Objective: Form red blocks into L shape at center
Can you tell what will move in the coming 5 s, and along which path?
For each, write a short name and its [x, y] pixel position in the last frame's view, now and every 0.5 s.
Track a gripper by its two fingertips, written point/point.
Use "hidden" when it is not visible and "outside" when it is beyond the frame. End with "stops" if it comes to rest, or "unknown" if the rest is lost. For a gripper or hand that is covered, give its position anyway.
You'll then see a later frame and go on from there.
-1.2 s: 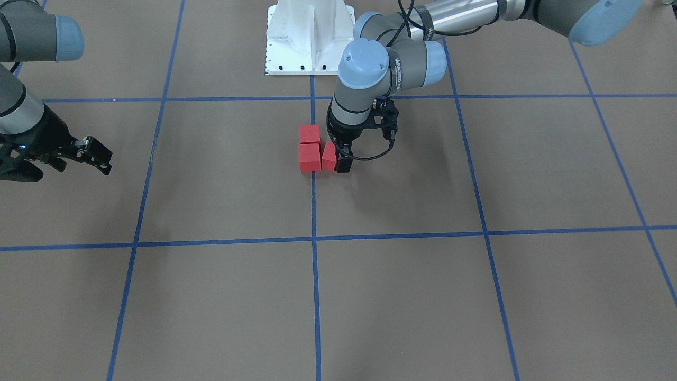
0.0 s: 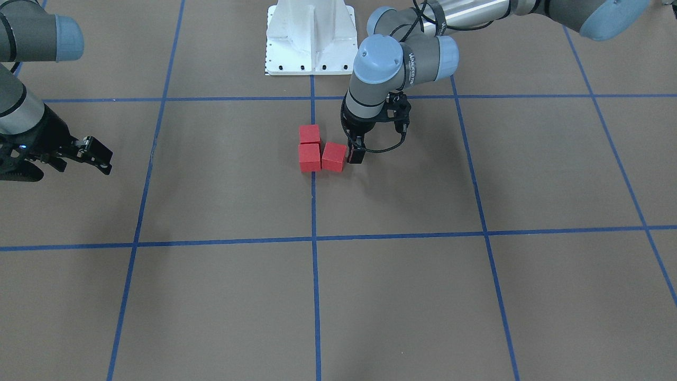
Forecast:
robot's left gripper: [350, 130]/[351, 160] [346, 125]/[347, 155] [345, 123]/[345, 153] [345, 120]/[345, 150] [368, 113]/[367, 143] [416, 117]/[407, 145] [502, 131]/[478, 151] [629, 146]/[593, 151] outside/[640, 152] outside/[649, 146] outside/[649, 145]
robot's right gripper: [109, 172]/[67, 169] [108, 171]/[67, 168] [108, 170]/[67, 168] [109, 170]/[67, 168] [110, 170]/[68, 168] [108, 171]/[66, 169] [88, 176]/[46, 174] [19, 191]/outside outside outside outside

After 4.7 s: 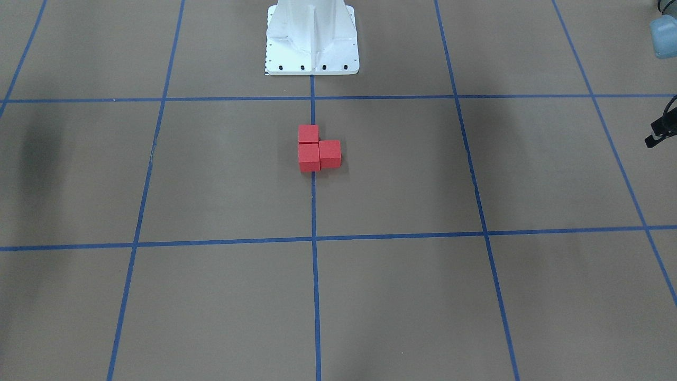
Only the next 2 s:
robot's left gripper: outside/[649, 145] outside/[649, 145] outside/[649, 145] outside/[651, 146] outside

